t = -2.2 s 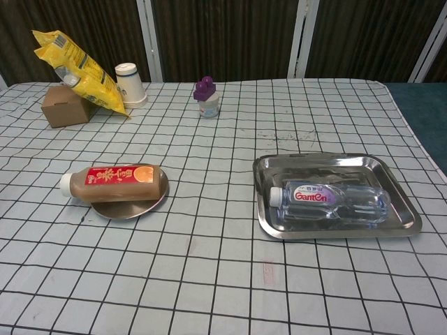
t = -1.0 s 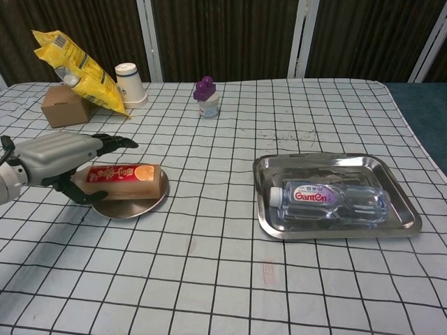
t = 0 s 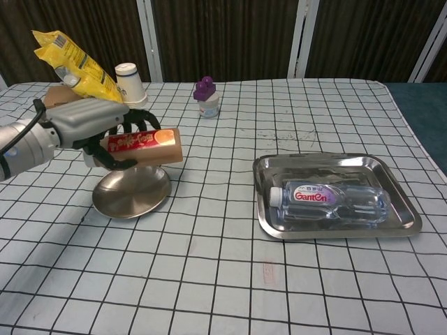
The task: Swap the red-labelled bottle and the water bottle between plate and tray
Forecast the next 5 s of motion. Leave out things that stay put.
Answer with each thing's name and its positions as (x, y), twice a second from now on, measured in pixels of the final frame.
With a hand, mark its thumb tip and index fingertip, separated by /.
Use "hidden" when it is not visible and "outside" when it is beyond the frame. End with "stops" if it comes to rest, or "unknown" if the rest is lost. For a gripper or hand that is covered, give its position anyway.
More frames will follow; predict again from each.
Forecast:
red-labelled juice bottle: (135, 149) (171, 121) (190, 135) (193, 138) stops
clear water bottle: (331, 202) (331, 202) (331, 202) (331, 202) (331, 202) (338, 200) (333, 182) (237, 205) (201, 221) (197, 216) (197, 214)
left robot hand: (135, 162)/(159, 128) (172, 131)/(189, 105) (187, 137)/(208, 97) (85, 174)/(118, 117) outside outside outside outside outside outside outside
right robot hand: outside outside outside (400, 221)/(361, 129) (333, 223)/(305, 157) (319, 218)/(308, 175) (302, 199)/(294, 154) (209, 229)/(198, 178) (191, 264)/(159, 189) (229, 199)/(208, 129) (231, 155)/(223, 99)

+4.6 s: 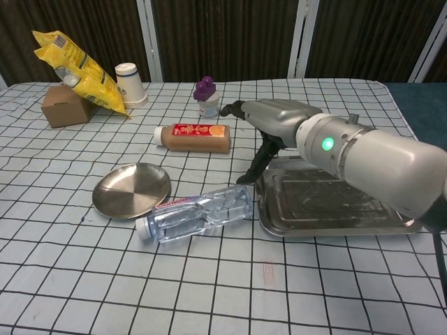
red-labelled juice bottle: (193, 138) (193, 138) (189, 144) (188, 133) (231, 108) (313, 152) (340, 185) stops
clear water bottle: (197, 214) (197, 214) (197, 214) (197, 214) (197, 214) (197, 214) (197, 214) (197, 214) (197, 214) (197, 214) (186, 195)
left robot hand: outside outside outside outside outside outside outside (0, 181)/(20, 116) (161, 222)/(195, 155) (203, 232)/(234, 175) (200, 211)/(224, 163)
right robot hand: (238, 181)/(221, 114) (230, 149)/(223, 96) (194, 158)/(195, 123) (186, 146)/(192, 116) (236, 123)/(234, 87) (323, 167)/(311, 130) (361, 204)/(329, 147) (436, 191)/(409, 98) outside outside outside

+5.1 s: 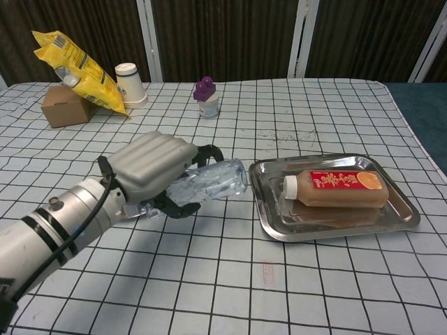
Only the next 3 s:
clear water bottle: (184, 191) (137, 176) (117, 170) (115, 177) stops
left robot hand: (199, 205)/(221, 160) (149, 192)/(174, 152) (124, 185)/(152, 141) (115, 172)/(146, 116) outside outside outside

